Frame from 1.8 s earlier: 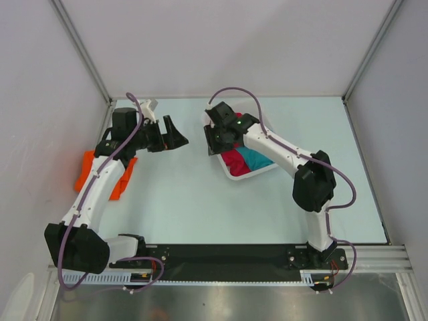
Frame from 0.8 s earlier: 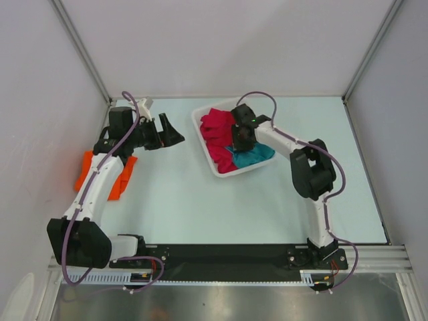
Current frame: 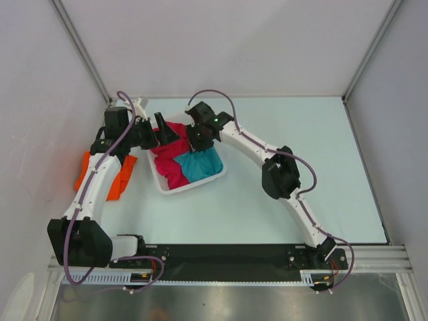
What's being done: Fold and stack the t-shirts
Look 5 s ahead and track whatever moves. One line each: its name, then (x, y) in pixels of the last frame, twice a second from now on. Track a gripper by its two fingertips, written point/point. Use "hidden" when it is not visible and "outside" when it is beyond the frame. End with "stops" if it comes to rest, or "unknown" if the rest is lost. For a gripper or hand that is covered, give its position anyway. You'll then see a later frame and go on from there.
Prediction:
white plastic basket: (185, 154) (190, 151) (194, 150) (194, 150) (194, 150) (194, 150) (194, 150) (194, 150) (193, 150) (186, 138) (178, 123)
red t-shirt: (173, 153) (178, 151) (185, 152) (188, 154) (189, 154) (189, 154) (189, 154) (188, 153) (187, 152) (181, 139) (173, 125)
teal t-shirt: (199, 164) (203, 163) (209, 164) (216, 122) (235, 132) (262, 112) (264, 151) (261, 167) (259, 170) stops
robot's left gripper: (162, 141)/(179, 137) (162, 140)/(179, 136) (161, 140)/(178, 136) (161, 140)/(178, 136) (160, 141)/(177, 136) (165, 144)/(180, 139) (170, 149)/(184, 143) (205, 165)/(219, 169) (215, 195)/(230, 201) (213, 193)/(232, 196) (174, 176)/(192, 169)
robot's right gripper: (192, 152)/(199, 150) (207, 151)/(215, 149) (215, 161)/(215, 161) (211, 103)/(211, 103) (253, 107)/(253, 107) (282, 77)/(282, 77) (262, 133)/(267, 132) (256, 128)/(270, 127) (257, 130)/(271, 130) (264, 130)/(277, 129) (272, 126)/(286, 126)

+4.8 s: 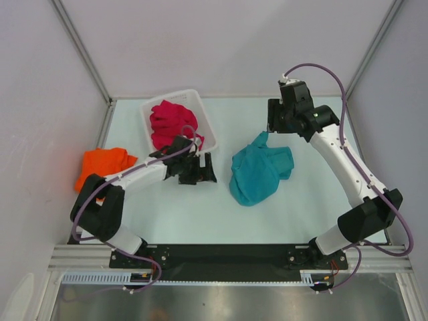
white plastic basket: (179, 124) (175, 121) (175, 121) (175, 121) (175, 121) (158, 121) (128, 121) (120, 124) (120, 124) (120, 124) (120, 121)
red t-shirt: (174, 126) (172, 122) (172, 122) (172, 122) (172, 122) (155, 122) (125, 121) (118, 124) stops
orange t-shirt: (105, 174) (105, 174) (105, 174) (105, 174) (105, 174) (102, 175) (97, 178) (95, 181) stops
robot's left gripper: (196, 183)/(215, 181) (160, 170)/(177, 159) (191, 168)/(208, 165) (226, 166)/(242, 172) (234, 154)/(250, 158) (203, 139)/(220, 137) (174, 134)/(190, 128) (168, 140)/(184, 132) (192, 150)/(211, 148) (159, 166)/(179, 157) (133, 169)/(150, 156)
robot's right gripper: (269, 127)/(282, 127) (276, 126)/(289, 127) (275, 129)/(288, 129) (275, 131)/(288, 131) (280, 130)/(293, 130) (281, 132)/(294, 132) (277, 134)/(290, 134) (275, 135)/(288, 135) (271, 136)/(283, 135) (276, 142)/(288, 142) (280, 142)/(292, 141)

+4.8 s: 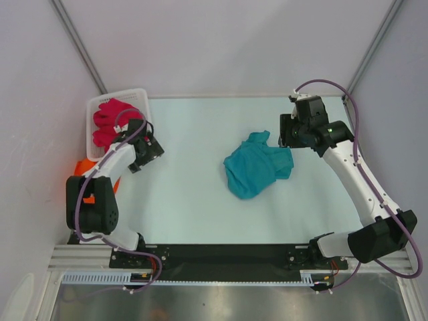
white plastic basket: (120, 124) (121, 114) (122, 110) (120, 113) (119, 113) (113, 115) (109, 117) (114, 116) stops
red t-shirt: (118, 124) (121, 115) (122, 110) (121, 112) (119, 113) (113, 115) (109, 117) (114, 118) stops
teal t-shirt: (257, 165) (257, 165) (257, 165) (257, 165) (257, 165) (257, 165) (257, 165) (257, 165) (258, 165) (259, 159) (263, 145)
robot's left gripper: (140, 168)/(158, 156) (125, 169)/(141, 155) (114, 161)/(129, 147) (128, 140)/(145, 126) (177, 125)/(196, 118) (168, 134)/(185, 126) (160, 137)/(175, 127) (226, 138)/(242, 139) (216, 171)/(232, 172) (221, 170)/(238, 172) (218, 169)/(236, 170)
robot's right gripper: (280, 142)/(292, 141) (278, 142)/(291, 141) (276, 140)/(288, 139) (276, 140)/(287, 140) (275, 142)/(287, 141) (277, 140)/(289, 139) (270, 143)/(282, 142) (266, 155)/(277, 155) (260, 162)/(261, 162) (262, 133)/(262, 133) (246, 119)/(246, 119)

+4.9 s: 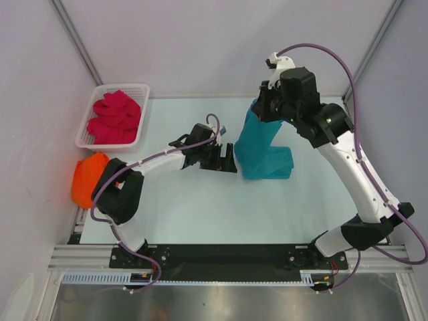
teal t-shirt: (262, 146) (263, 142) (279, 134) (280, 152) (281, 163) (284, 161) (283, 147) (260, 136) (241, 150) (230, 164) (227, 167)
robot's left gripper: (219, 169)/(236, 171) (220, 167)/(238, 167) (222, 171)/(239, 169) (228, 173)/(245, 171) (250, 202)/(266, 204) (259, 208)/(260, 208) (246, 166)/(246, 166) (176, 124)/(176, 124) (170, 122)/(170, 122) (189, 138)/(189, 138) (176, 135)/(191, 125)
robot's right gripper: (254, 108)/(254, 108) (247, 104)/(247, 104) (303, 73)/(303, 73) (308, 85)/(308, 85) (309, 88)/(309, 88) (319, 89)/(319, 89) (328, 88)/(328, 88) (338, 88)/(338, 88) (332, 103)/(332, 103) (283, 131)/(283, 131) (275, 124)/(283, 125)

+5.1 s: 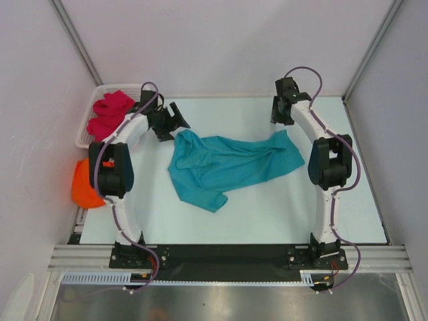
teal t-shirt: (227, 167) (227, 167) (227, 167) (227, 167) (227, 167) (226, 162) (226, 160) (226, 160) (226, 160) (226, 159) (236, 151)
robot's left gripper: (174, 138)/(189, 127) (173, 169)/(189, 159) (181, 169)/(197, 161) (188, 165)/(194, 162) (191, 151)/(192, 150) (189, 117)/(189, 117) (180, 121)/(185, 117) (165, 136)/(181, 124) (166, 144)/(182, 133) (167, 147)/(184, 135) (165, 150)/(182, 139)
robot's right gripper: (276, 123)/(284, 124) (276, 126)/(285, 127) (275, 133)/(284, 134) (276, 133)/(285, 134) (276, 134)/(285, 134) (277, 133)/(285, 134) (272, 132)/(281, 132) (268, 140)/(277, 140) (275, 133)/(282, 132) (280, 130)/(280, 130) (292, 105)/(292, 105)

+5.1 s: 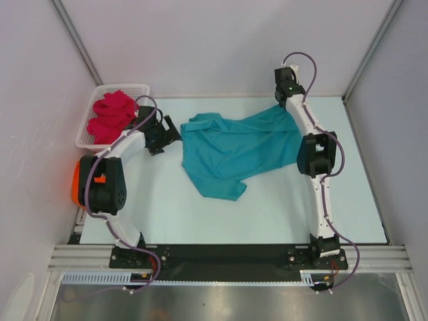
robot's left gripper: (164, 150)/(181, 139) (168, 153)/(187, 144) (178, 190)/(198, 186) (180, 200)/(200, 195) (204, 190)/(220, 185) (210, 194)/(210, 194) (190, 178)/(190, 178) (188, 170)/(189, 170) (176, 161)/(190, 151) (172, 171)/(188, 161) (176, 182)/(193, 172)
robot's right gripper: (291, 103)/(295, 103) (288, 124)/(301, 124) (277, 115)/(291, 115) (272, 125)/(286, 124) (275, 129)/(290, 128) (276, 131)/(291, 130) (277, 133)/(292, 132) (279, 137)/(293, 136) (280, 138)/(295, 136) (279, 143)/(294, 142) (278, 148)/(292, 147)

